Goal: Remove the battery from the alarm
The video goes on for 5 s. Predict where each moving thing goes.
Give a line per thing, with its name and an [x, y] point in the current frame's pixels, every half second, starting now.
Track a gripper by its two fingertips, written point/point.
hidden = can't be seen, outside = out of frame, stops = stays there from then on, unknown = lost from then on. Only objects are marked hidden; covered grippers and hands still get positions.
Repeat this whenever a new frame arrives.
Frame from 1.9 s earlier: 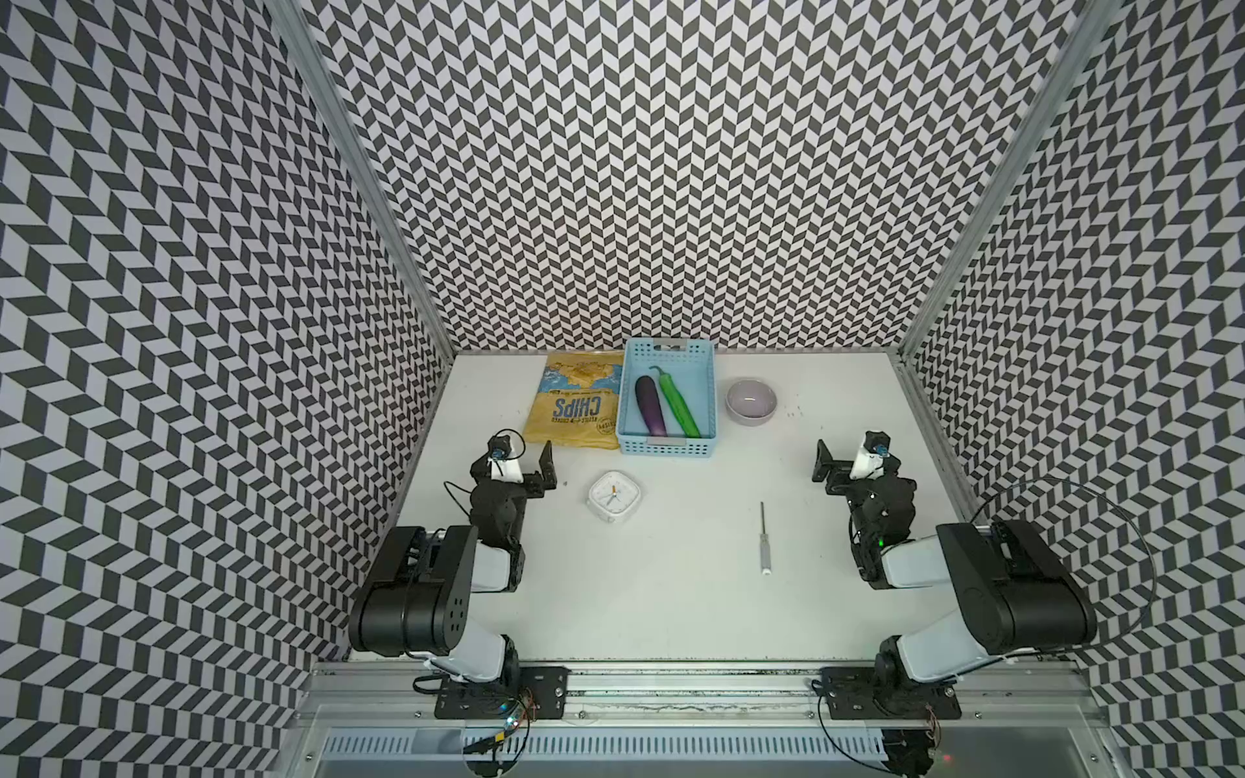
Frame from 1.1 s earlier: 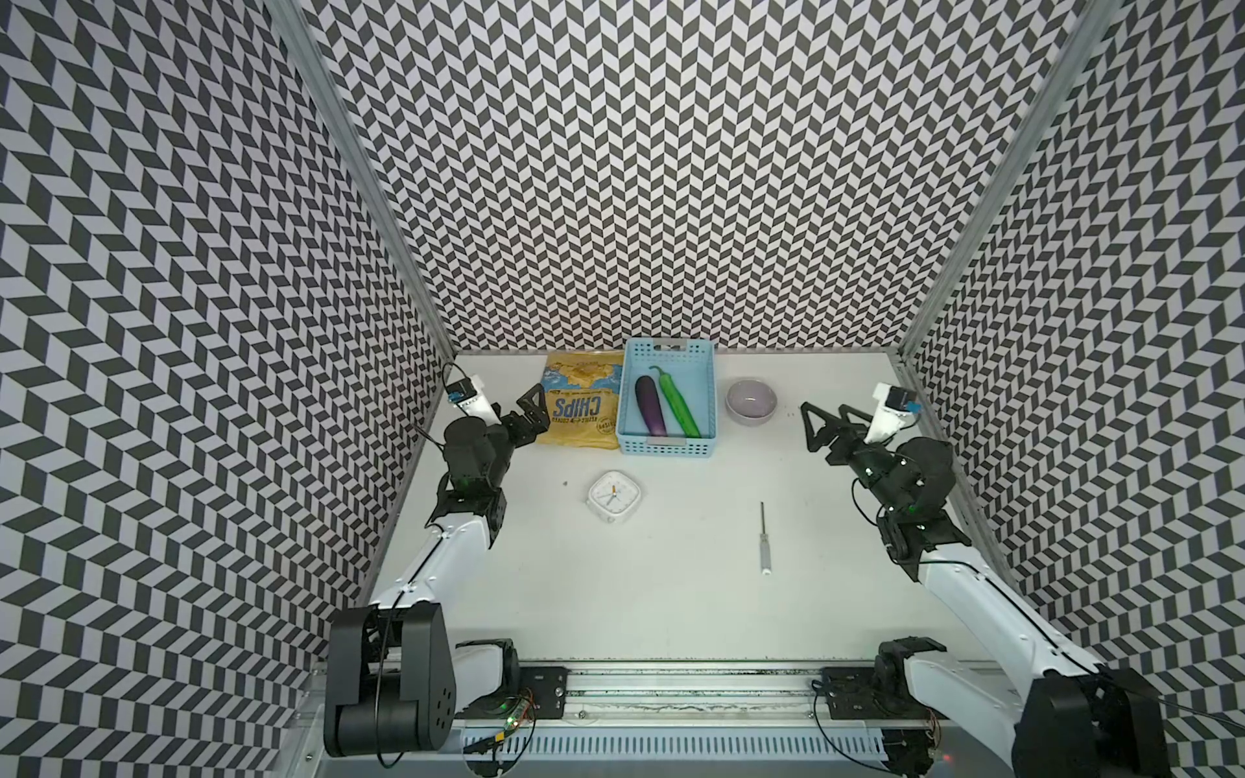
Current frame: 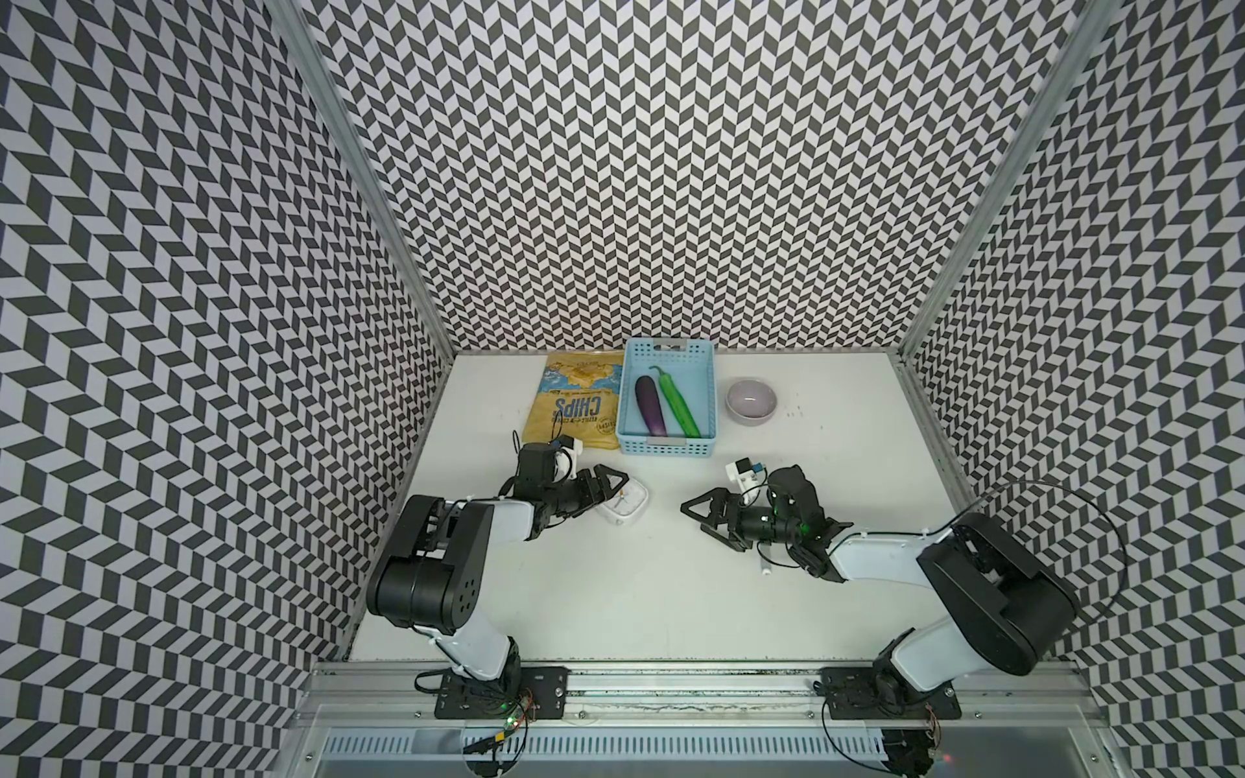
white alarm clock: [624, 500] [665, 510] [665, 510] [668, 511] [671, 512] [675, 510] [683, 494] stops
robot's left gripper: [603, 493]/[627, 479] [639, 512]/[664, 501] [642, 526]/[664, 513] [649, 527]/[672, 512] [646, 488]/[668, 479] [656, 505]/[671, 499] [652, 503]/[675, 494] [622, 452]/[652, 444] [630, 467]/[648, 447] [660, 504]/[678, 485] [673, 500]/[682, 490]
robot's right gripper: [681, 508]/[700, 526] [682, 514]/[705, 531] [682, 520]/[704, 540] [673, 519]/[691, 546] [670, 512]/[687, 538] [669, 509]/[684, 532] [681, 510]/[691, 518] [703, 476]/[720, 466] [697, 500]/[712, 483] [687, 509]/[697, 496] [687, 512]/[699, 497]

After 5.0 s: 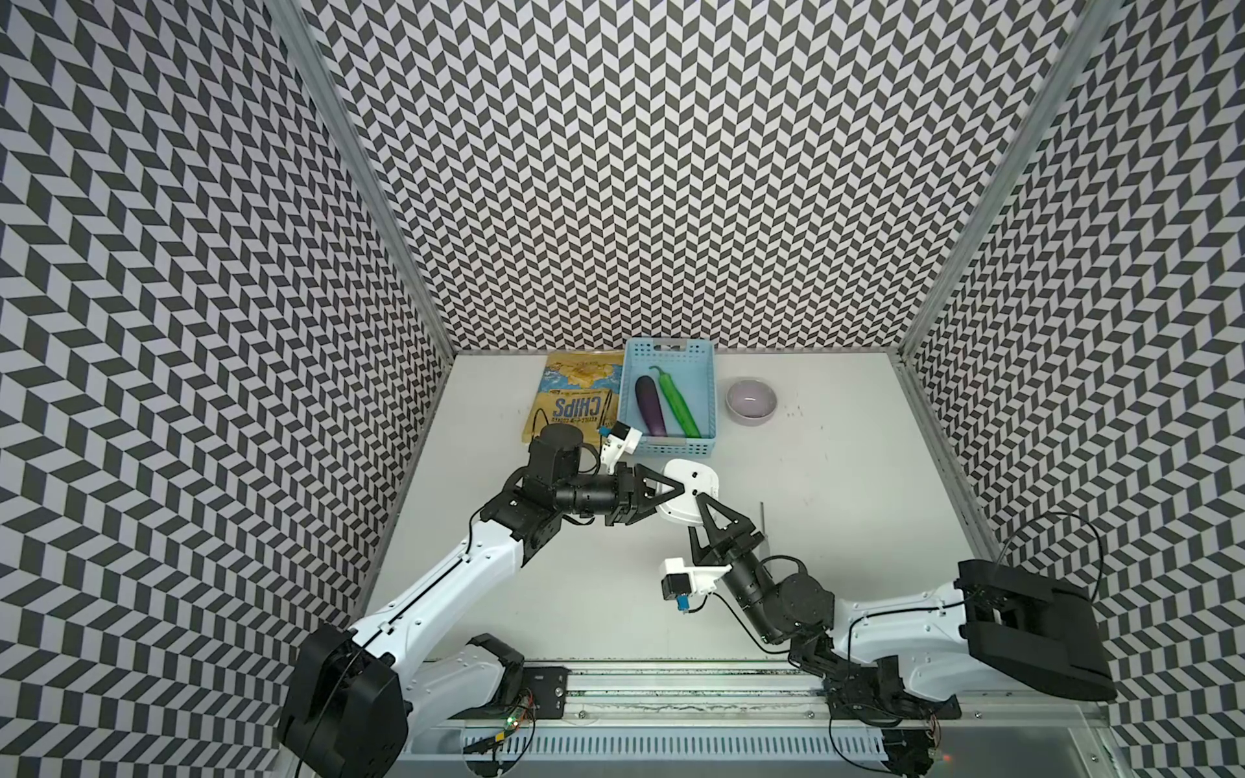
white alarm clock: [689, 490] [683, 513] [684, 526] [693, 522] [693, 523] [693, 523] [692, 523] [691, 521] [693, 521] [688, 523] [682, 525]
small white battery cover: hidden hidden [697, 526] [706, 520] [706, 521] [706, 521] [706, 520] [706, 516] [704, 512] hidden [739, 529]
robot's left gripper: [673, 500]/[682, 490] [665, 487]/[674, 481] [678, 537]/[686, 532] [684, 534]/[693, 528] [684, 537]/[693, 530] [684, 537]/[693, 530] [685, 536]/[694, 529] [683, 534]/[691, 526] [684, 535]/[693, 527] [680, 533]/[691, 525] [650, 528]/[671, 515]
robot's right gripper: [687, 512]/[699, 497] [683, 525]/[721, 468] [718, 535]/[728, 534] [713, 516]/[721, 519] [710, 519]/[720, 522] [708, 522]/[719, 526] [706, 519]/[716, 522] [701, 512]/[711, 519] [694, 508]/[701, 514] [708, 500]/[731, 499] [710, 509]/[741, 498]

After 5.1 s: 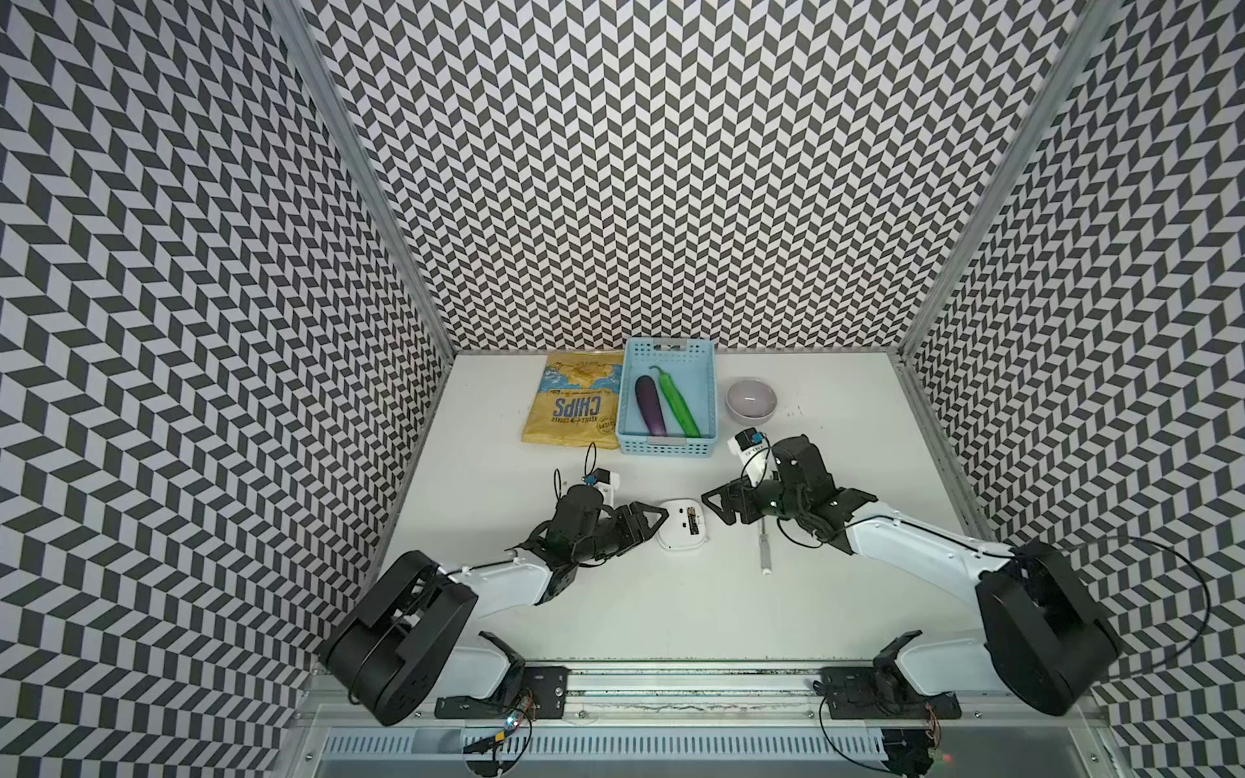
white alarm clock: [681, 525] [681, 525] [685, 531] [682, 546] [679, 558] stops
screwdriver with a clear handle: [765, 539] [765, 539] [765, 539] [765, 539] [765, 539] [765, 539] hidden [716, 490] [721, 483] [716, 480] [704, 482]
small black battery: [693, 521] [693, 521] [696, 531] [689, 550] [683, 566] stops
robot's left gripper: [648, 527]/[667, 516] [670, 572]/[682, 565] [663, 550]/[672, 543] [658, 538]/[670, 530] [630, 512]/[653, 504] [629, 479]/[655, 472] [623, 473]/[650, 467] [666, 444]/[684, 457] [682, 454]/[697, 466] [671, 457]/[686, 462] [690, 471]/[694, 472]
robot's right gripper: [703, 498]/[731, 485] [668, 494]/[683, 485] [678, 515]/[691, 505] [693, 545]/[707, 535] [725, 527]/[748, 520] [754, 552]/[777, 550] [774, 548]/[782, 548] [731, 497]/[736, 491] [718, 498]/[724, 490] stops

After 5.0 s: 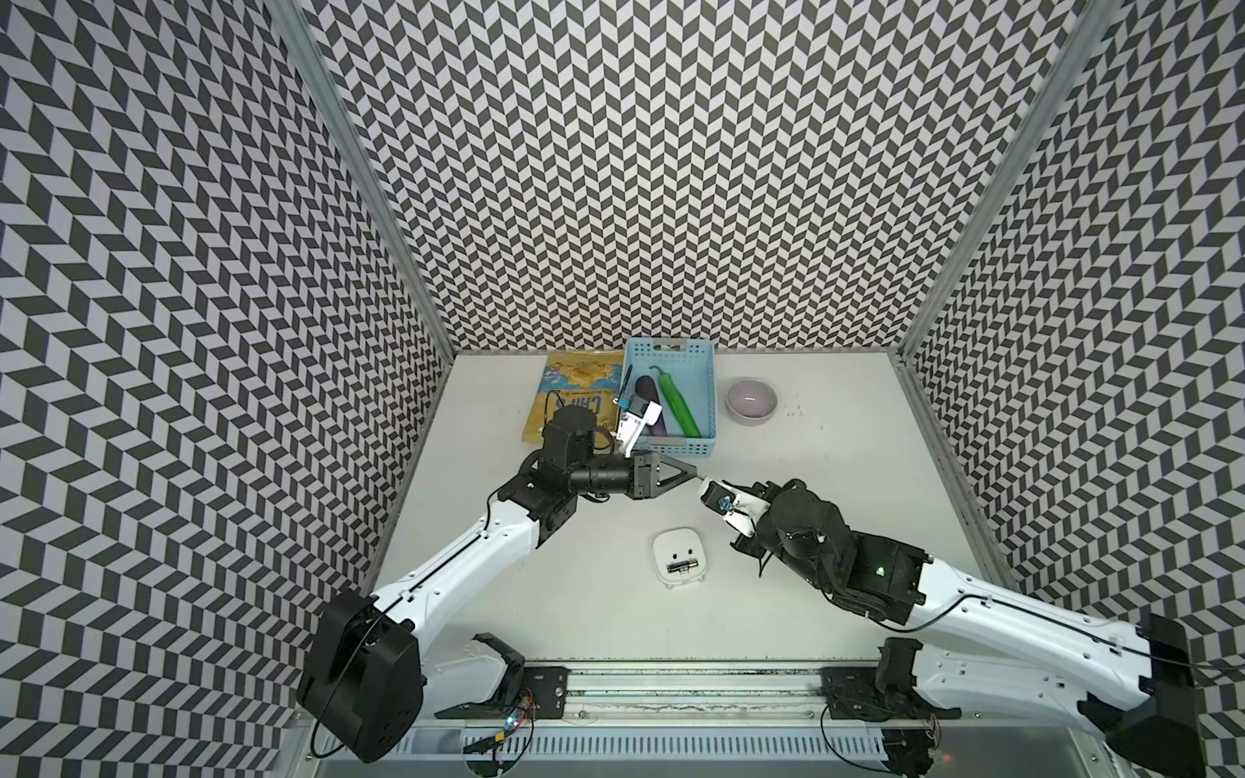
screwdriver with a clear handle: [704, 482] [698, 477] [692, 461] [696, 451] [701, 452] [712, 440] [741, 473] [741, 494] [746, 501] [745, 500] [739, 491]
robot's left gripper: [690, 471]/[694, 472] [689, 464]/[690, 464] [664, 459]/[665, 459] [671, 455]/[671, 455] [676, 455]/[676, 455] [649, 450]/[660, 456] [670, 459]/[688, 503] [719, 507]/[720, 524] [725, 521]/[725, 525] [730, 524]/[729, 528] [668, 503]/[683, 522]
robot's right gripper: [718, 493]/[724, 484] [710, 499]/[730, 469] [729, 476]/[735, 452] [729, 462]/[718, 451] [704, 449]/[699, 443] [721, 429]/[723, 425] [735, 469]/[739, 460] [729, 494]/[730, 484] [727, 506]/[727, 483] [723, 503]/[721, 493] [725, 468]/[729, 462]

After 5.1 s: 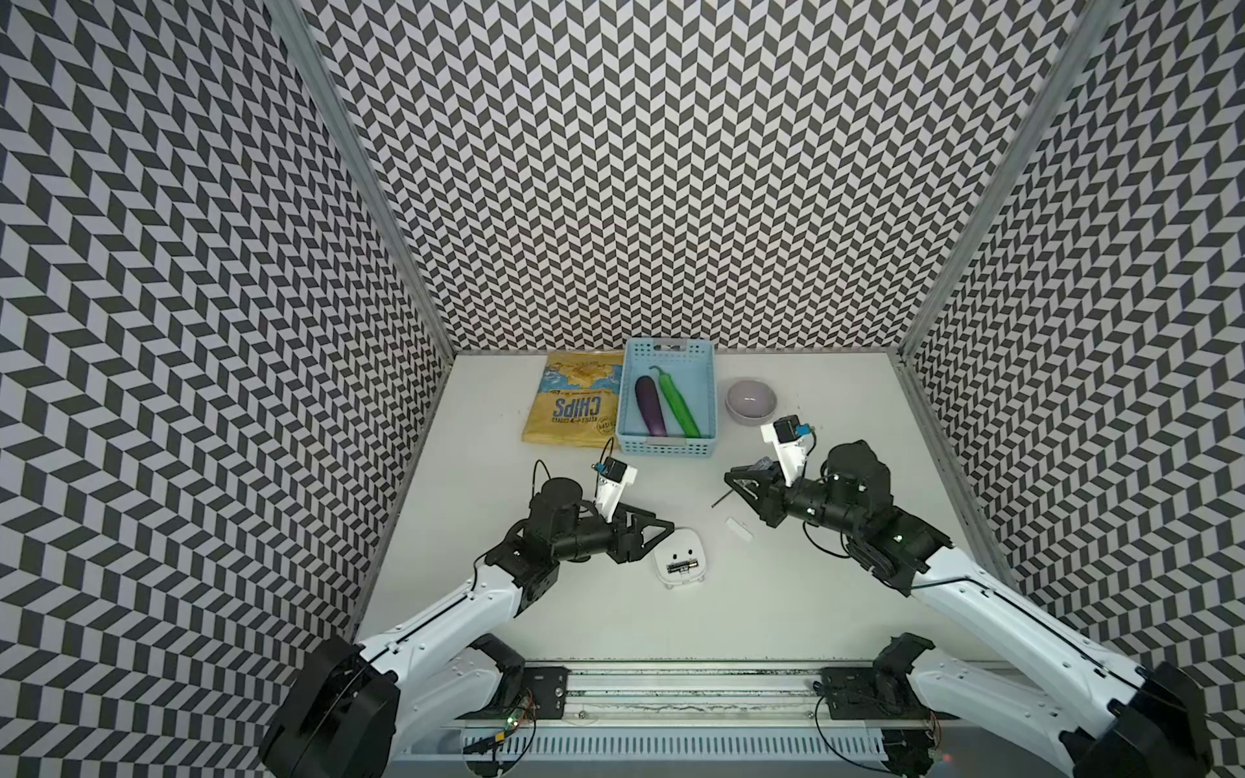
white alarm clock: [679, 558] [680, 558] [680, 557] [681, 556] [683, 557] [686, 558] [687, 556] [688, 552] [688, 547] [680, 540] [669, 533]
screwdriver with a clear handle: [737, 488] [729, 506] [720, 523] [712, 541] [714, 541] [717, 541] [731, 534] [753, 523] [776, 512] stops
small black battery: [683, 566] [683, 566] [684, 566] [685, 566] [687, 566] [690, 566] [691, 563] [692, 559] [692, 555] [685, 547] [675, 539]
robot's left gripper: [655, 517]/[672, 528] [648, 566]/[666, 561] [651, 574]/[669, 570] [654, 573]/[671, 569] [658, 574]/[671, 570] [660, 573]/[674, 570] [663, 576]/[679, 573] [662, 571]/[677, 570] [660, 562]/[677, 561] [655, 556]/[673, 554] [640, 549]/[658, 547]
robot's right gripper: [724, 477]/[730, 473] [703, 517]/[710, 515] [700, 525]/[707, 523] [700, 528]/[707, 526] [702, 529]/[708, 527] [709, 531]/[714, 530] [706, 518]/[711, 518] [762, 466]/[770, 466] [774, 501]/[782, 499] [760, 498]/[780, 493] [753, 493]/[778, 487]

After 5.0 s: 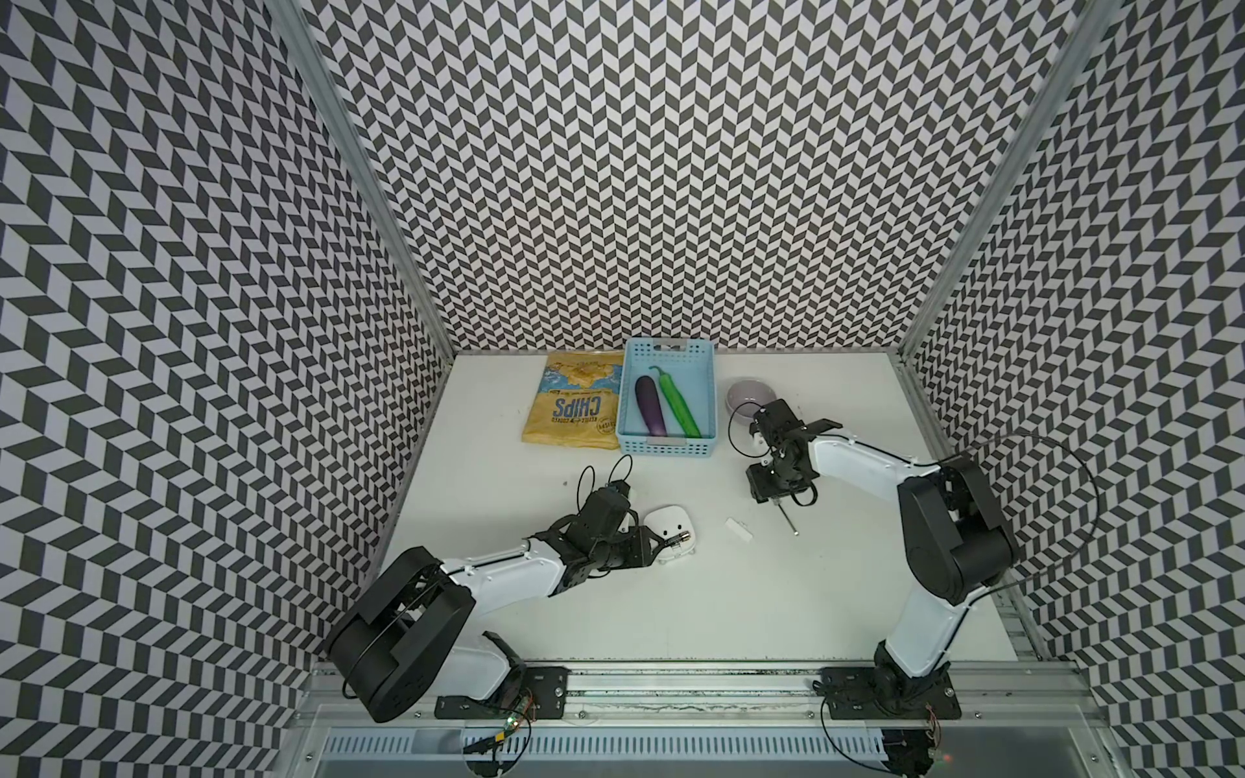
small black battery: [675, 539] [673, 539] [673, 539] [673, 539] [681, 528] [702, 500] hidden hidden hidden hidden hidden
robot's left gripper: [640, 549]/[658, 547] [637, 547]/[655, 545] [636, 546]/[655, 545] [636, 546]/[654, 545] [635, 545]/[654, 544] [615, 548]/[645, 544] [604, 524]/[634, 520] [628, 503]/[653, 503] [634, 512]/[656, 512] [624, 529]/[645, 526] [614, 522]/[637, 517]
robot's right gripper: [753, 493]/[778, 487] [711, 524]/[719, 486] [682, 537]/[680, 516] [681, 542]/[679, 523] [679, 538]/[679, 531] [704, 511]/[705, 504] [728, 501]/[731, 494] [710, 520]/[727, 475] [680, 557]/[694, 511] [679, 529]/[699, 488] [733, 504]/[756, 488]

